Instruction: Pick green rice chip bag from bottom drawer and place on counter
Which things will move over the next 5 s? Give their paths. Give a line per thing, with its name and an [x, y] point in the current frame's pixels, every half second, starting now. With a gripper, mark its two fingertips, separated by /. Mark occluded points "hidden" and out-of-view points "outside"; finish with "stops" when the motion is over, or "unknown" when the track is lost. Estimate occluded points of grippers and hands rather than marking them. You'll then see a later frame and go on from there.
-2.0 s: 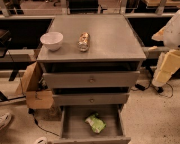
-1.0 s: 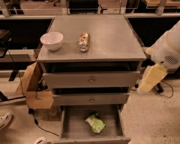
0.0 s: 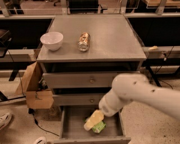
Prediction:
robot gripper: [86, 128]/[89, 122] [86, 131]/[88, 125] [89, 131]/[91, 125] [95, 127]/[96, 123] [99, 120]/[100, 117] [97, 122]/[98, 119] [96, 122]/[97, 119] [95, 121]/[97, 118] stops

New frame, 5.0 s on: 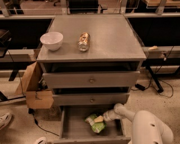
green rice chip bag: [96, 123] [96, 123] [98, 123] [104, 123] [114, 121] [121, 120] [122, 120] [123, 106] [125, 101] [127, 96] [134, 79]
robot gripper: [94, 121]/[96, 118] [95, 121]/[96, 119] [97, 121]/[98, 120] [103, 121]/[103, 120] [112, 121]/[113, 119] [119, 120]/[120, 119] [120, 120]/[120, 119] [120, 106]/[121, 105] [122, 101]/[123, 100] [124, 97]/[125, 95] [130, 79]/[131, 78]

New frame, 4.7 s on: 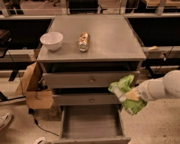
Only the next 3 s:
green rice chip bag: [128, 95] [137, 71] [143, 47] [140, 32] [133, 22] [127, 23] [124, 37]
robot gripper: [125, 95]/[126, 94] [133, 71]/[134, 70] [138, 46]/[139, 46] [136, 31]/[137, 30] [130, 21]/[131, 21] [122, 18]/[124, 18] [115, 23]/[118, 24]

